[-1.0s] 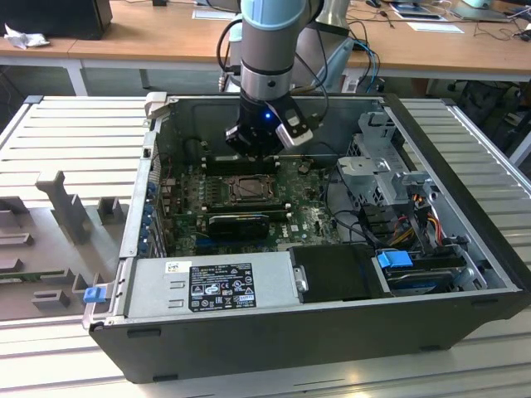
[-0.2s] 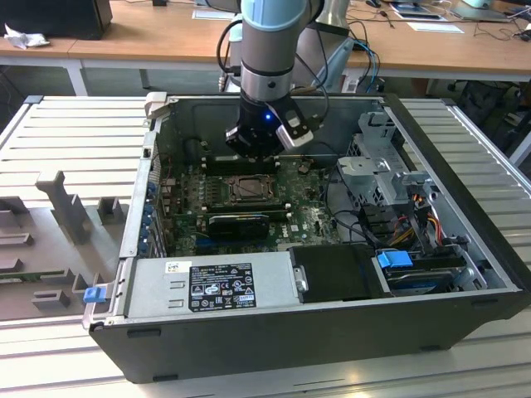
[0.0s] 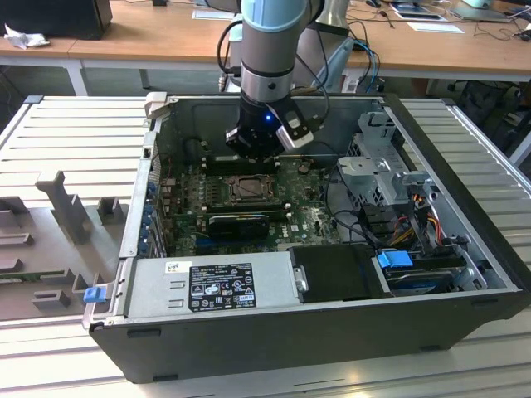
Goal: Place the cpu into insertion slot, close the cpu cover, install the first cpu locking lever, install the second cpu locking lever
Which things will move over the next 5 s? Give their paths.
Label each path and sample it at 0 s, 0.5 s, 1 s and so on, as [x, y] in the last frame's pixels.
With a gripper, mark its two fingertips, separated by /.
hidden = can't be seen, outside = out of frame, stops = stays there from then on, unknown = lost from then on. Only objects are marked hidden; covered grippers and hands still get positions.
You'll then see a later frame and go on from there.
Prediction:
gripper: [258, 171]/[258, 171] [258, 172]/[258, 172] [258, 173]/[258, 173] [259, 168]/[258, 168] [259, 161]/[259, 161] [261, 173]/[261, 173] [260, 183]/[260, 183] [261, 192]/[260, 192] [254, 192]/[254, 192] [250, 193]/[249, 193] [249, 193]/[249, 193]

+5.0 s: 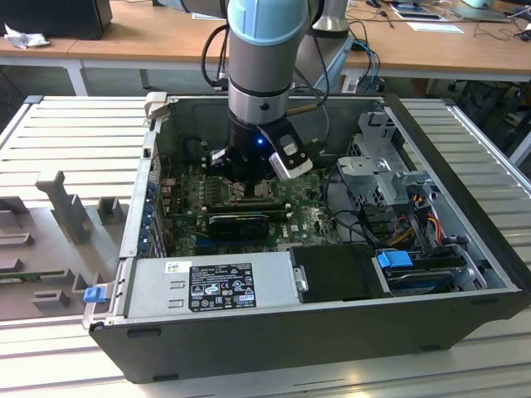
metal cpu locking lever: [241, 188] [238, 189] [236, 189] [234, 189] [232, 190] stops
gripper: [249, 193]/[249, 193] [243, 197]/[243, 197] [242, 200]/[241, 200] [238, 200]/[238, 200] [235, 204]/[234, 204] [228, 202]/[228, 202] [228, 201]/[228, 201] [228, 202]/[228, 202] [228, 201]/[228, 201] [228, 196]/[228, 196] [228, 194]/[228, 194]

